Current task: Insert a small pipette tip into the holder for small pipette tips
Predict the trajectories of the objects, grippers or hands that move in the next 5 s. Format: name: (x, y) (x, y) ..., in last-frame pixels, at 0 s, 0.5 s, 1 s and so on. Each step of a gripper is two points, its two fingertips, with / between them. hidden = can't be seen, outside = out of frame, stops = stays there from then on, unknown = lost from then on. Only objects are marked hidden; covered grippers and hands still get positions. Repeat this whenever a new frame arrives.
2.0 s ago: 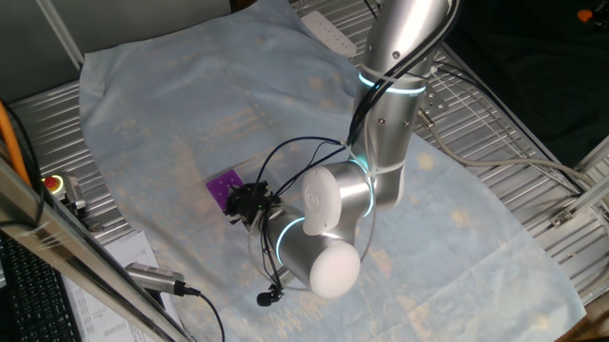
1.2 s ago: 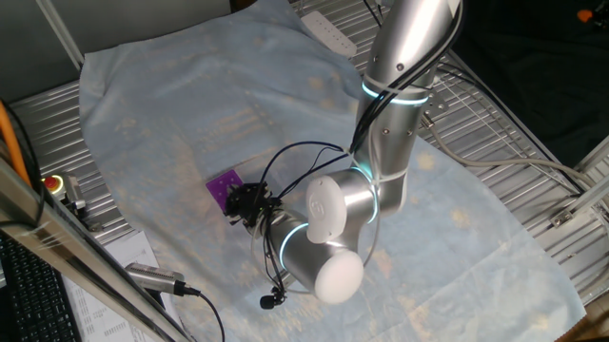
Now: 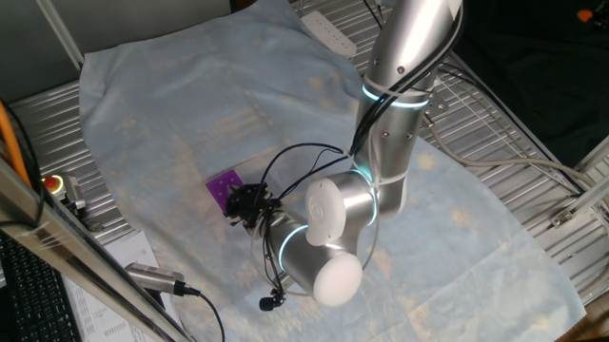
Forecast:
small clear pipette tip: (230, 184) (231, 185) (233, 187) (235, 192) stops
gripper: (232, 189)/(231, 189) (233, 189)/(232, 190) (234, 190)/(233, 191) (239, 195)/(238, 196) (240, 193)/(239, 194) (240, 194)/(239, 195) (240, 194)/(239, 195) (241, 196)/(241, 197) stops

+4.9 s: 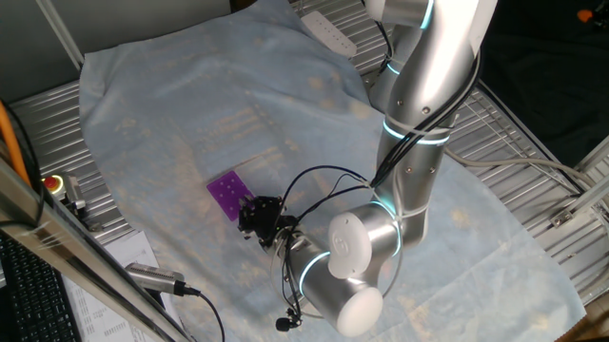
gripper: (243, 199)/(242, 199) (246, 196)/(240, 201) (246, 188)/(239, 193) (243, 181)/(238, 184) (240, 176)/(240, 176) (241, 174)/(241, 174) (242, 172)/(242, 172) (243, 169)/(243, 169) (243, 166)/(243, 166) (240, 161)/(240, 161) (233, 151)/(233, 151)

